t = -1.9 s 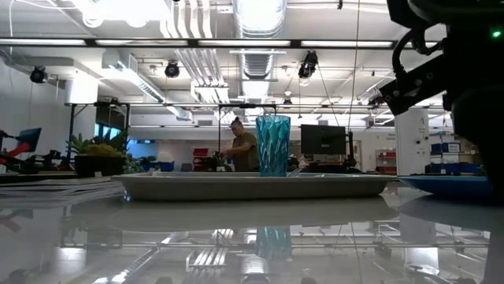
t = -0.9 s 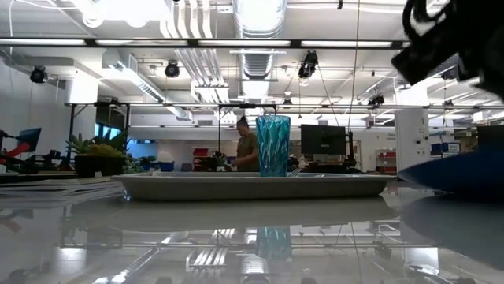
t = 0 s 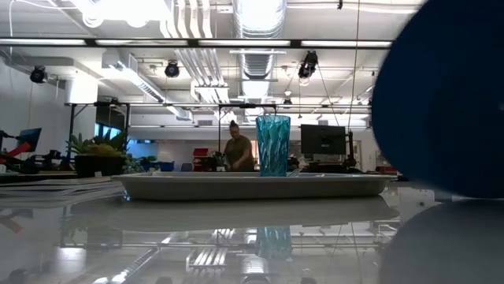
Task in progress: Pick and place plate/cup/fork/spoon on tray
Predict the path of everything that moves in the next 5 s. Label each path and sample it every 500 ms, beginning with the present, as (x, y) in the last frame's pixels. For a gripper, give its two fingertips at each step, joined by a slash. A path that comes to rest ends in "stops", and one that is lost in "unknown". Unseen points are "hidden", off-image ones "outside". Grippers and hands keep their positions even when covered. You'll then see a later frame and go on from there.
blue plate: (480, 87) (441, 54) (369, 8) (278, 25) (231, 70) (217, 109) (208, 124) (205, 129) (206, 132) (206, 140) (208, 155)
robot's right gripper: outside outside outside outside (244, 22)/(244, 22) (228, 74)/(228, 73) (220, 90)/(220, 90) (217, 96)/(217, 96) (217, 97)/(217, 97) (218, 101)/(218, 101) (219, 104)/(219, 101)

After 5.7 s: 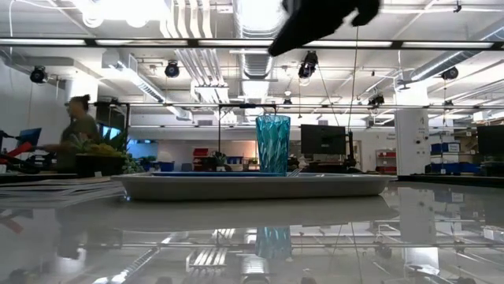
robot's left gripper: outside (205, 24)/(205, 24) (214, 135)/(214, 135) (211, 170)/(211, 170) (208, 176)/(208, 176) (205, 174)/(205, 174) (225, 139)/(225, 139) (214, 65)/(214, 65) (168, 52)/(168, 52) (147, 59)/(147, 59) (135, 57)/(135, 57)
robot's right gripper: (259, 56)/(259, 56) (316, 44)/(316, 44) (334, 36)/(334, 36) (331, 35)/(331, 35) (331, 35)/(331, 35) (331, 35)/(331, 35) (333, 44)/(333, 44) (335, 64)/(335, 64) (361, 35)/(361, 35) (381, 32)/(381, 32) (389, 45)/(389, 45)

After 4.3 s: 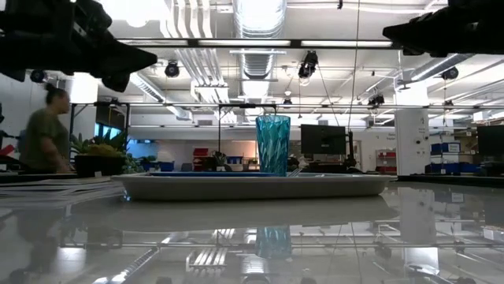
robot's left gripper: (154, 54)/(154, 54) (139, 59)/(139, 59) stops
robot's right gripper: (373, 30)/(373, 30) (390, 33)/(390, 33) (387, 57)/(387, 57) (387, 58)/(387, 58) stops

